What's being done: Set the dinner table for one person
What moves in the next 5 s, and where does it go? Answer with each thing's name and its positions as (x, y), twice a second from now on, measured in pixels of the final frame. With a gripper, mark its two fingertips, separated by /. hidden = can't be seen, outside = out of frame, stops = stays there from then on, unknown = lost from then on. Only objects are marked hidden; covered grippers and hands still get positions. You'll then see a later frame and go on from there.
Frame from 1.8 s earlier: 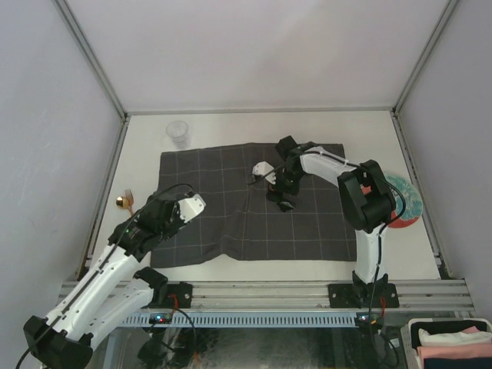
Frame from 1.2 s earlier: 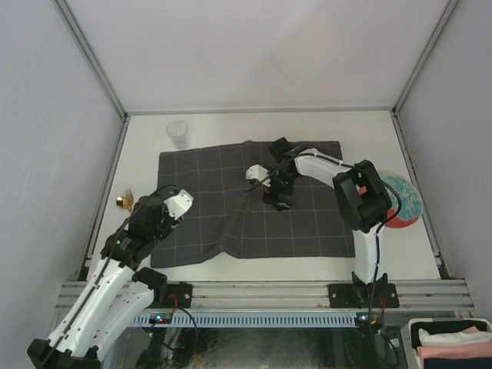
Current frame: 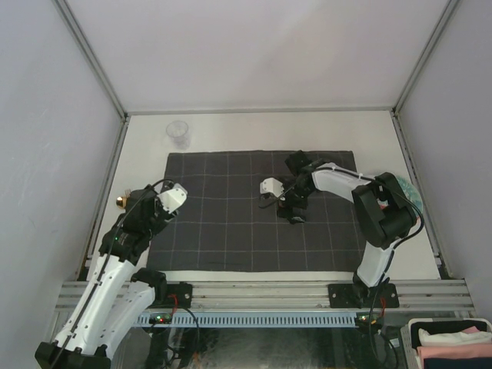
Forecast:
left gripper: (159, 228)/(162, 227) (172, 225)/(175, 224) (191, 220)/(194, 219) (205, 219)/(209, 219) (209, 222)/(212, 222) (210, 219)/(213, 219) (210, 216)/(213, 216) stops
right gripper: (290, 221)/(292, 224) (293, 195)/(295, 198) (294, 181)/(298, 183) (300, 185)/(303, 187) (306, 189)/(309, 191) (309, 192)/(312, 194) (311, 196)/(314, 196) (305, 192)/(308, 192) (299, 186)/(302, 185) stops

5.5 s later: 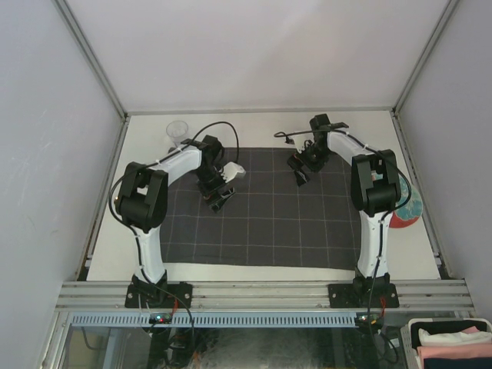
left gripper: (212, 211)/(215, 212) (212, 210)/(215, 212) (212, 210)/(215, 211) (210, 208)/(213, 209) (197, 195)/(201, 197) (197, 185)/(200, 186) (198, 183)/(201, 184) (199, 183)/(202, 184) (200, 181)/(203, 183) (201, 178)/(204, 180) (202, 175)/(205, 177)
right gripper: (298, 186)/(301, 184) (298, 184)/(301, 183) (298, 183)/(301, 181) (297, 187)/(300, 186) (294, 213)/(297, 214) (285, 230)/(289, 231) (277, 235)/(280, 237) (274, 238)/(278, 240) (274, 238)/(277, 241) (275, 234)/(278, 237) (276, 230)/(279, 232)

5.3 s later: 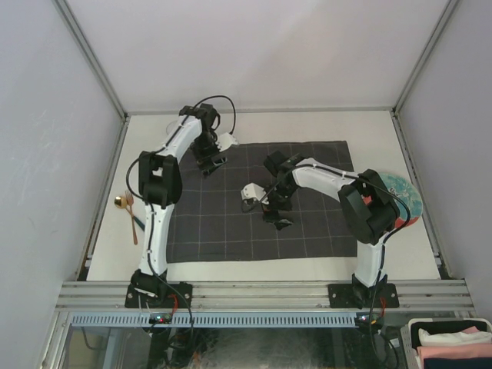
left gripper: (203, 174)/(206, 175) (181, 170)/(184, 172) (176, 171)/(179, 173) (177, 174)/(180, 176) (178, 177)/(181, 179) (177, 176)/(180, 178) (176, 176)/(179, 178) (176, 176)/(179, 178) (175, 176)/(178, 178) (175, 175)/(178, 176) (170, 166)/(174, 168)
right gripper: (276, 228)/(279, 230) (275, 226)/(278, 228) (276, 231)/(279, 234) (277, 236)/(280, 238) (278, 238)/(281, 241) (278, 238)/(281, 241) (277, 239)/(280, 241) (275, 240)/(278, 242) (274, 241)/(277, 243) (273, 239)/(276, 241) (277, 213)/(280, 215)

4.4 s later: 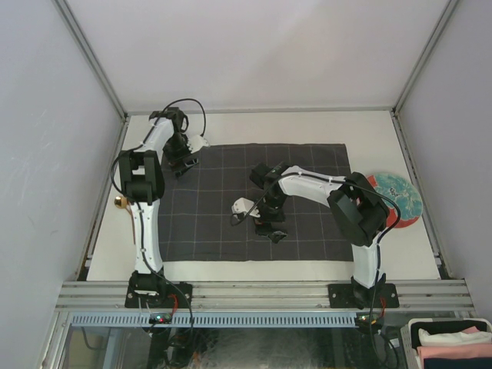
left gripper: (175, 176)/(178, 178) (175, 166)/(178, 168) (141, 164)/(145, 167) (78, 188)/(134, 205) (77, 233)/(134, 233) (83, 246)/(136, 245) (88, 244)/(141, 248) (93, 240)/(145, 246) (94, 233)/(146, 241) (96, 226)/(146, 236) (97, 220)/(147, 231)
right gripper: (273, 241)/(276, 244) (271, 221)/(274, 223) (322, 156)/(325, 160) (345, 189)/(349, 192) (350, 213)/(354, 216) (355, 229)/(359, 231) (351, 235)/(355, 237) (343, 223)/(349, 224) (345, 215)/(361, 210) (347, 206)/(373, 196) (349, 206)/(378, 192)

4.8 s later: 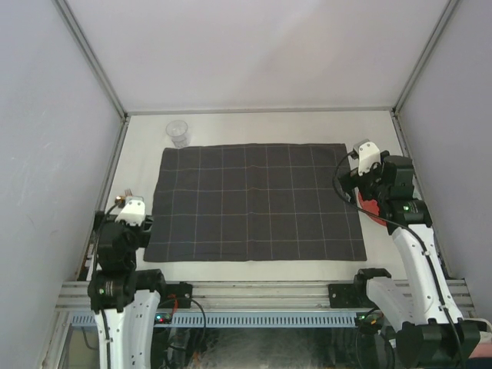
red and teal plate: (390, 200) (390, 200) (390, 200) (390, 200) (390, 200) (391, 199) (394, 197) (398, 192) (387, 187) (371, 177) (331, 171)
left gripper: (97, 221)/(147, 233) (96, 218)/(147, 229) (95, 214)/(147, 225) stops
right gripper: (348, 201)/(380, 188) (351, 212)/(376, 198) (354, 223)/(372, 208) (357, 233)/(368, 219) (359, 230)/(369, 217) (361, 226)/(371, 214) (366, 221)/(373, 212) (369, 214)/(374, 209) (366, 205)/(369, 201) (358, 195)/(361, 192) (327, 190)/(330, 187)

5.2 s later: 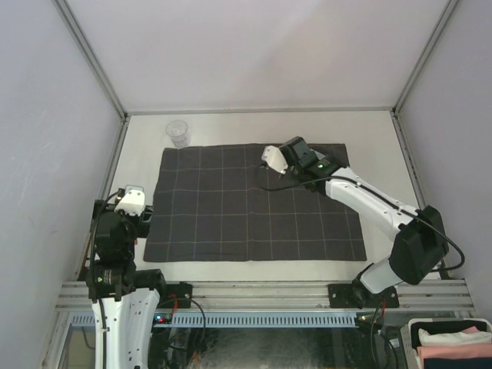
red and teal plate: (311, 171) (261, 178) (253, 183) (250, 187) (249, 188) (248, 187) (249, 190) (249, 197) stops
right gripper: (311, 190)/(314, 187) (270, 194)/(273, 191) (263, 201)/(266, 197) (260, 207)/(263, 204) (258, 212)/(261, 207) (257, 216)/(260, 209) (259, 225)/(263, 211) (261, 233)/(268, 215) (284, 217)/(289, 209) (311, 216)/(314, 219) (317, 214)/(320, 216)

